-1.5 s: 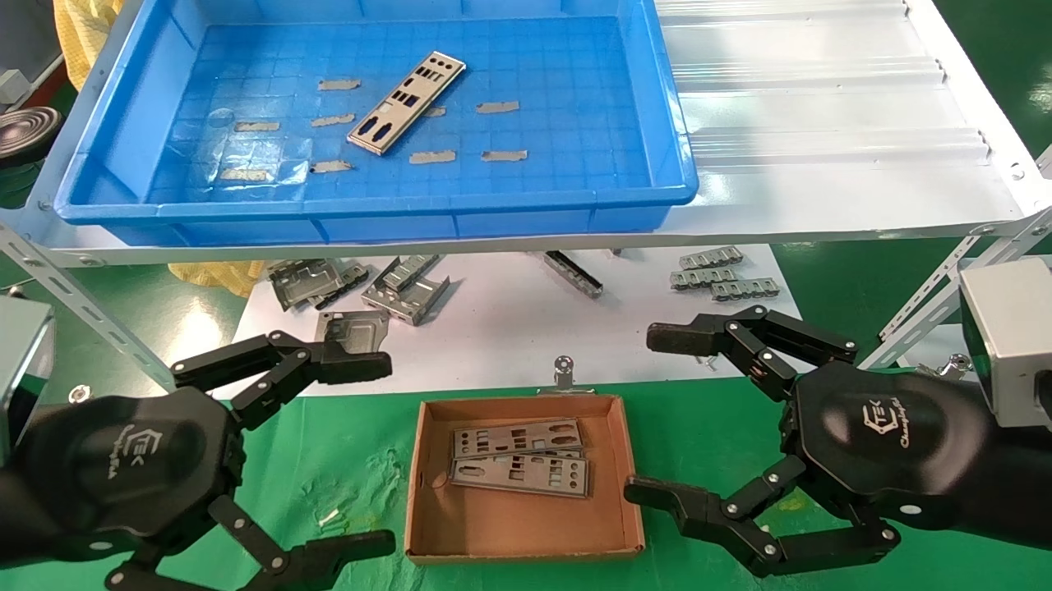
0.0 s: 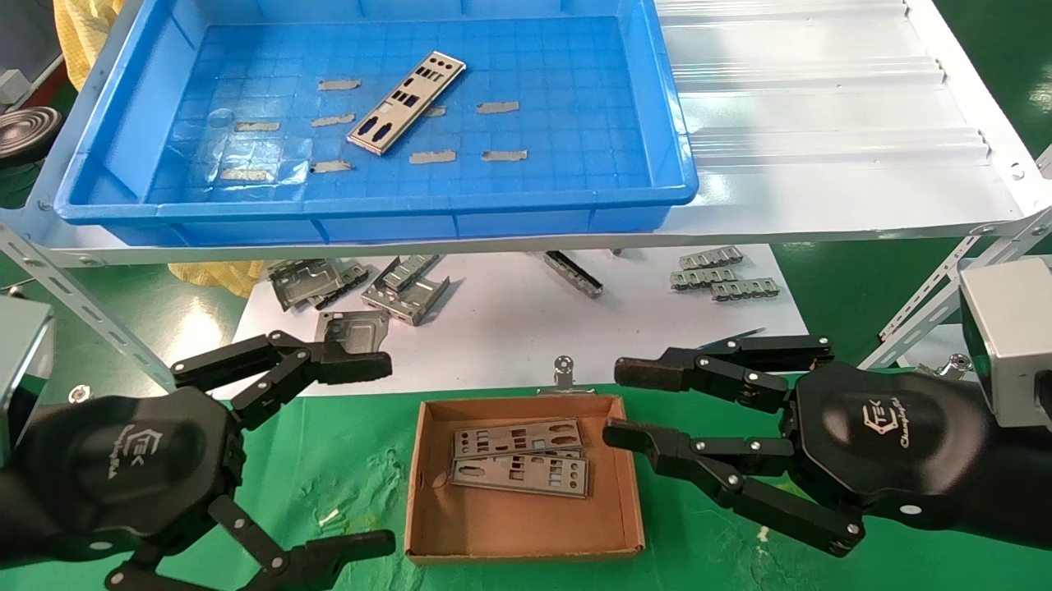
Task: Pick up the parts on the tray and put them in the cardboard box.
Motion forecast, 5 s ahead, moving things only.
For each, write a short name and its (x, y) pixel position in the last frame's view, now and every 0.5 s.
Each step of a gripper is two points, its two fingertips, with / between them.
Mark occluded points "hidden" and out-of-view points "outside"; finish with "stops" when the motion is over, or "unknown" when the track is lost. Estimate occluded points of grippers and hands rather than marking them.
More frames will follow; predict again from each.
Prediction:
perforated metal plate: (406, 102) (406, 102) (406, 102) (406, 102) (406, 102) (406, 102) (406, 102) (406, 102) (403, 95) (393, 74) (392, 65)
robot's left gripper: (370, 527)/(369, 384) (370, 527)/(369, 384) (370, 519)/(369, 378) (387, 273)/(359, 183) (428, 91)/(380, 43) (438, 102)/(387, 65) (444, 107)/(394, 72) (446, 102)/(402, 72) (436, 94)/(410, 75) (423, 66)/(403, 52) (424, 41)/(406, 25)
robot's right gripper: (669, 437)/(674, 382) (666, 415)/(668, 400) (666, 410)/(667, 405) (666, 410)/(667, 405) (666, 410)/(667, 404) (666, 415)/(667, 400) (669, 436)/(674, 382) (680, 464)/(688, 364) (688, 477)/(697, 357) stops

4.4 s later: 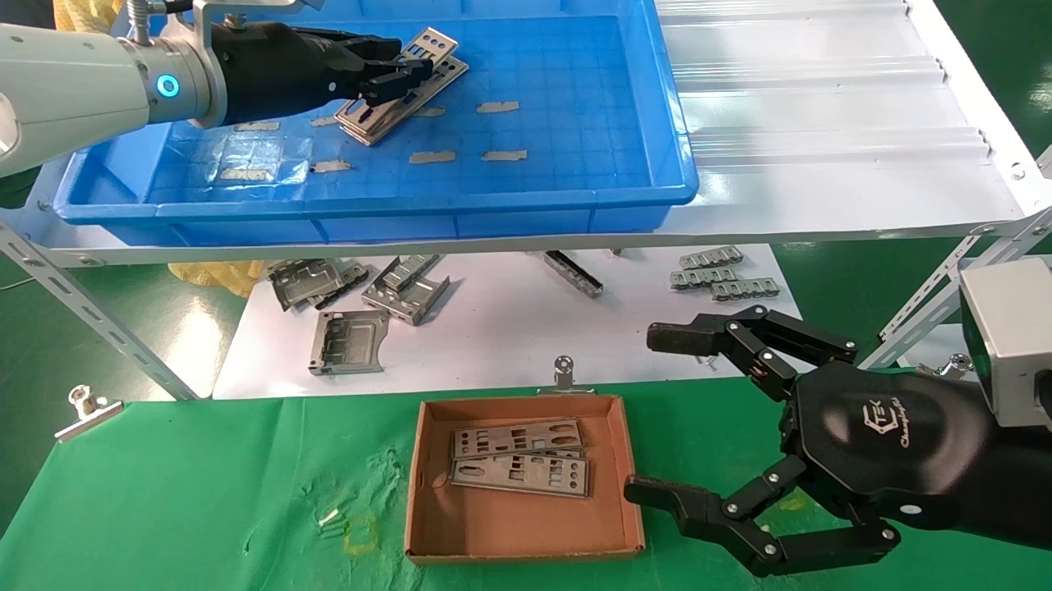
perforated metal plate: (396, 80) (381, 48) (434, 135) (465, 351) (500, 433) (523, 455) stops
robot's left gripper: (425, 72)/(407, 58) (419, 39)/(399, 25) (448, 113)/(436, 88) (470, 323)/(469, 287) (509, 430)/(509, 402) (538, 464)/(537, 438) (539, 469)/(539, 436) (521, 458)/(516, 397) (508, 470)/(499, 389) (492, 455)/(481, 370) (460, 443)/(446, 352)

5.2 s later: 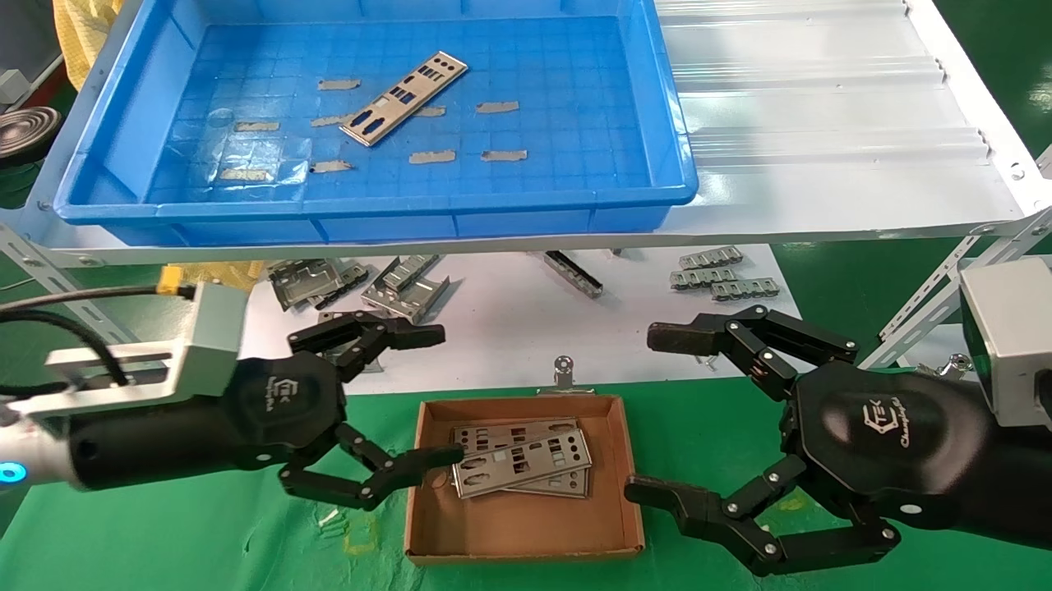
robot's left gripper: (444, 444)/(431, 348) (403, 468)/(394, 353) (369, 531)/(369, 386) stops

